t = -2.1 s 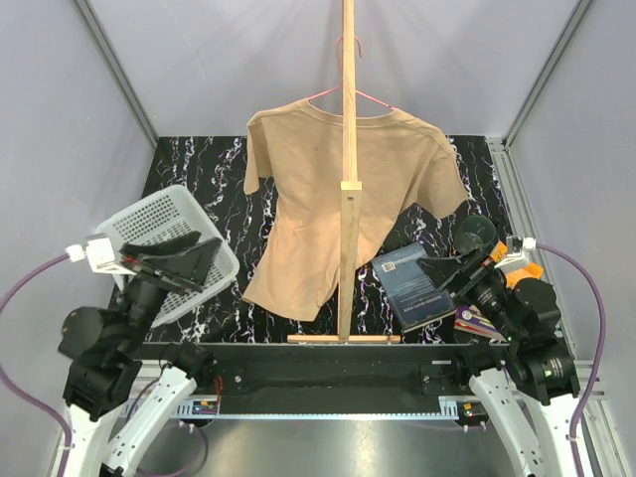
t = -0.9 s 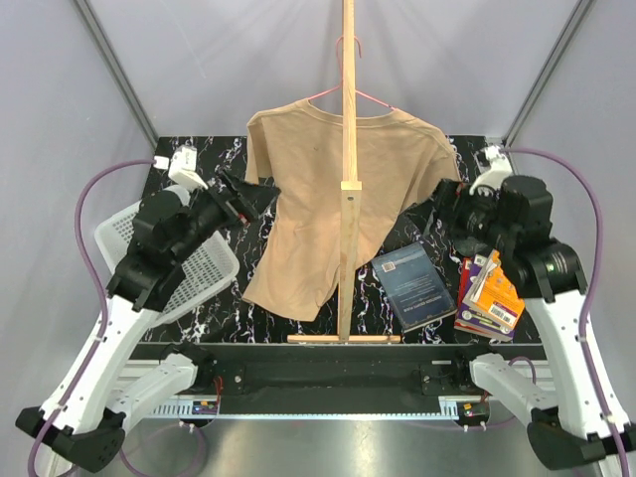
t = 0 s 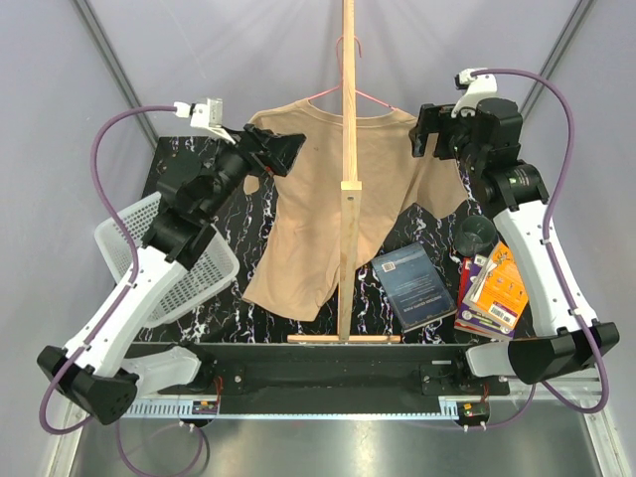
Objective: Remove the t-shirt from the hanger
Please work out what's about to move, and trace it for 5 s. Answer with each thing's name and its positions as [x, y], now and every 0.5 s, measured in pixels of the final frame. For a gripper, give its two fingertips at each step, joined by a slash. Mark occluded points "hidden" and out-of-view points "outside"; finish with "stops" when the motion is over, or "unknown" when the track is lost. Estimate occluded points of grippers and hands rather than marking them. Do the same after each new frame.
tan t-shirt: [338, 192] [337, 192] [332, 191] [329, 188] [332, 185] [333, 183] [331, 185] [326, 186] [320, 188] [315, 205] [312, 222]
pink wire hanger: [349, 107] [347, 107] [340, 106] [340, 103] [341, 100] [339, 97] [334, 100] [327, 106] [321, 113] [318, 137] [314, 164]
robot's left gripper: [272, 131]/[301, 133] [272, 132]/[301, 137] [250, 130]/[281, 136] [250, 134]/[282, 140] [249, 134]/[281, 140] [249, 131]/[281, 138] [252, 133]/[284, 140] [255, 133]/[286, 140] [256, 135]/[287, 142] [266, 132]/[296, 140] [288, 134]/[313, 138]
robot's right gripper: [412, 133]/[450, 129] [394, 135]/[421, 120] [387, 139]/[394, 133] [385, 138]/[385, 138] [391, 132]/[391, 132] [392, 124]/[392, 124] [390, 120]/[390, 120] [390, 101]/[390, 101] [375, 133]/[375, 133] [366, 167]/[366, 167] [360, 195]/[360, 195]

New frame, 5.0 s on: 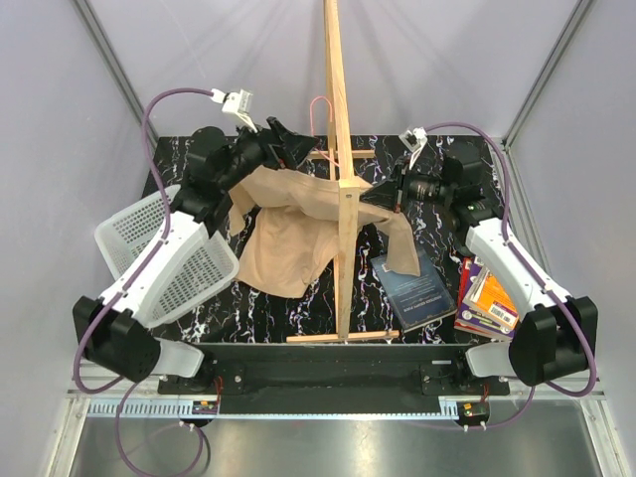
tan t-shirt: [312, 224] [310, 226] [303, 229] [293, 230] [293, 230] [296, 230] [298, 229] [295, 230] [295, 231] [296, 230] [303, 225]
pink wire hanger: [314, 167] [306, 173] [291, 174] [280, 174] [283, 175] [285, 175] [284, 175] [283, 176] [283, 177] [284, 178] [278, 177]
robot's left gripper: [292, 135]/[316, 138] [317, 142]/[317, 142] [289, 131]/[289, 131] [282, 134]/[282, 134] [291, 134]/[291, 134] [293, 135]/[293, 135] [293, 135]/[293, 135] [289, 134]/[289, 134] [291, 137]/[291, 137] [292, 137]/[292, 137] [278, 134]/[278, 134]
robot's right gripper: [360, 197]/[360, 197] [353, 203]/[355, 200] [370, 203]/[393, 195] [383, 200]/[404, 193] [380, 204]/[390, 199] [389, 199]/[389, 199] [425, 198]/[425, 198] [390, 187]/[412, 185] [372, 216]/[397, 196] [381, 194]/[381, 194] [422, 201]/[422, 201]

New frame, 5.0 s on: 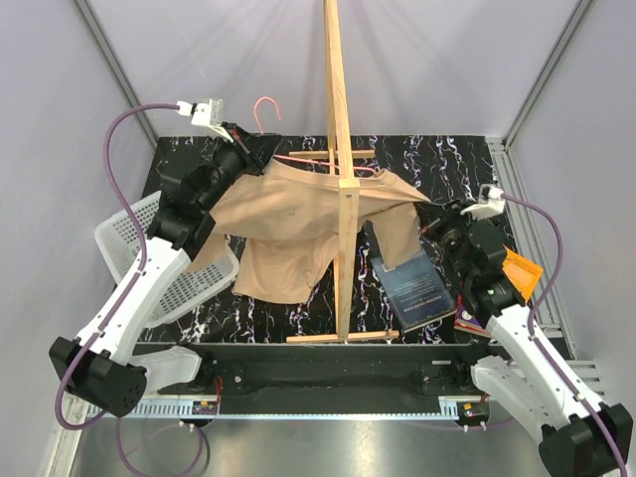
tan t-shirt: [303, 225] [303, 227] [291, 232] [280, 237] [279, 237] [280, 239] [281, 241] [284, 246] stops
pink wire hanger: [278, 177] [280, 179] [281, 178] [284, 176] [288, 176] [295, 176] [302, 175] [307, 171] [314, 167] [319, 158] [322, 134]
robot's left gripper: [278, 134]/[278, 134] [280, 136]/[280, 136] [279, 133]/[279, 133] [290, 134]/[290, 134] [289, 131]/[289, 131] [303, 137]/[303, 137] [316, 139]/[316, 139] [315, 128]/[315, 128] [315, 123]/[315, 123] [319, 118]/[319, 118] [327, 84]/[327, 84]
robot's right gripper: [419, 202]/[419, 202] [422, 222]/[422, 222] [368, 224]/[368, 224] [320, 236]/[320, 236] [350, 233]/[366, 238] [377, 219]/[399, 206] [368, 200]/[379, 192] [372, 181]/[372, 181] [375, 160]/[375, 160] [378, 161]/[378, 161] [393, 131]/[393, 131]

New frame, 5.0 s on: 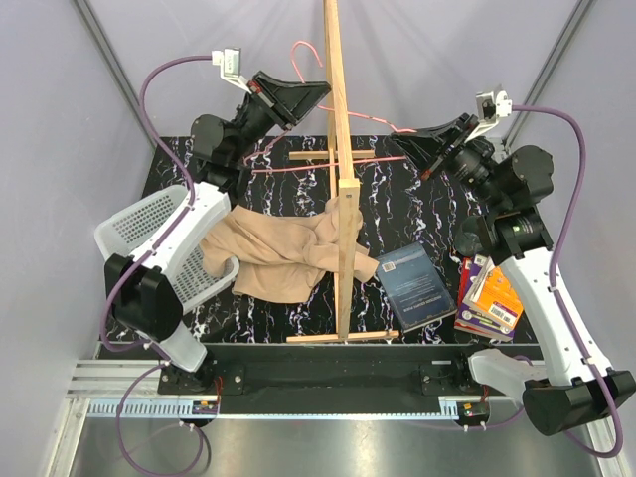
pink wire hanger: [322, 132] [331, 132] [339, 129] [345, 119] [348, 107] [350, 105] [352, 112] [347, 114] [315, 98] [360, 112] [308, 101]
robot's left gripper: [329, 85]/[329, 85] [339, 86]/[339, 86] [340, 82]/[340, 82] [342, 103]/[344, 107] [283, 109]/[289, 113] [246, 136]/[264, 141] [241, 160]/[263, 158] [226, 183]/[251, 175] [256, 229]/[286, 223] [273, 259]/[303, 248] [285, 268]/[308, 247]
robot's right gripper: [394, 132]/[394, 132] [403, 133]/[403, 133] [407, 122]/[407, 122] [413, 122]/[413, 122] [404, 104]/[404, 104] [405, 100]/[405, 100] [412, 113]/[412, 113] [407, 134]/[436, 120] [417, 189]/[445, 191] [403, 230]/[426, 240] [407, 232]/[429, 246]

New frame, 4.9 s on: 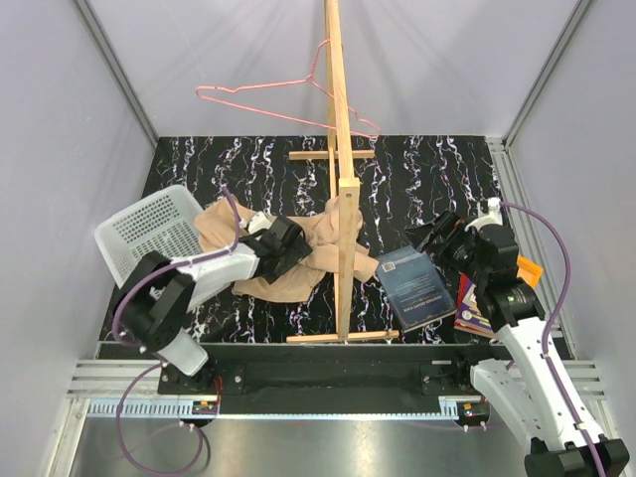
tan t-shirt: [285, 250] [285, 230] [281, 212] [237, 238] [188, 224] [194, 256] [187, 254] [184, 253] [181, 256] [176, 260] [172, 260]
pink wire hanger: [296, 100] [368, 104] [300, 112] [366, 96] [306, 121] [357, 97] [308, 121] [342, 104] [319, 118] [355, 101] [312, 120]
robot's left gripper: [281, 271]/[305, 252] [291, 238]/[295, 234] [281, 204]/[281, 204] [243, 221]/[243, 221] [178, 195]/[178, 195] [200, 222]/[200, 222] [186, 217]/[186, 217] [174, 216]/[174, 216] [167, 232]/[167, 232] [161, 255]/[163, 226] [177, 235]/[192, 206]
robot's right gripper: [406, 231]/[428, 245] [408, 233]/[430, 247] [408, 235]/[432, 248] [406, 240]/[429, 251] [400, 245]/[422, 256] [398, 253]/[420, 264] stops

